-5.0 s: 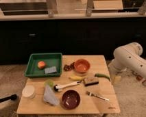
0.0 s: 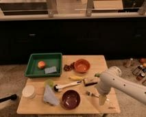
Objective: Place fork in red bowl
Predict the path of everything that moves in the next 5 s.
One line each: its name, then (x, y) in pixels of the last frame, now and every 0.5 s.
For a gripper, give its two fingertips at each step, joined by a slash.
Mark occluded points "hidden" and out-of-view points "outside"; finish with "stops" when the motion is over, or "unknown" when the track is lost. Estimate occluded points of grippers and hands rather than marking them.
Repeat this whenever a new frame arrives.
metal fork: (97, 96) (97, 96) (97, 97) (97, 97) (97, 98) (97, 98) stops
robot's right gripper: (101, 106)/(95, 89) (101, 107)/(95, 90) (101, 108)/(96, 92) (101, 108)/(96, 92) (100, 108)/(96, 95) (100, 108)/(97, 96) (100, 109)/(96, 97) (100, 107)/(98, 101) (101, 104)/(100, 102) (101, 109)/(98, 98) (100, 111)/(96, 94)

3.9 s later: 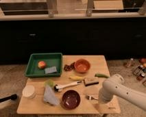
metal fork: (97, 99) (97, 99) (97, 99) (97, 98) (97, 96) (97, 95) (97, 93) (97, 92) (97, 90) (97, 88) (96, 87)
robot's right gripper: (100, 105)/(99, 102) (101, 107)/(99, 99) (100, 111)/(97, 94) (99, 111)/(96, 93) (98, 109)/(96, 93) (96, 109)/(95, 93) (97, 106)/(96, 97) (97, 103)/(97, 101) (100, 101)/(99, 100) (100, 99)/(100, 98) (99, 96)/(99, 95)

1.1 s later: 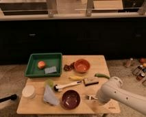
metal fork: (97, 99) (97, 97) (97, 96) (97, 94) (97, 93) (97, 91) (97, 90) (97, 88) (96, 87) (96, 85) (96, 84)
robot's right gripper: (100, 111)/(96, 94) (98, 110)/(96, 93) (97, 109)/(96, 93) (96, 109)/(94, 93) (97, 106)/(96, 98) (98, 103)/(98, 102) (100, 102)/(100, 100) (100, 98)/(100, 97) (99, 95)/(98, 93) (97, 90)/(97, 89) (95, 86)/(95, 85)

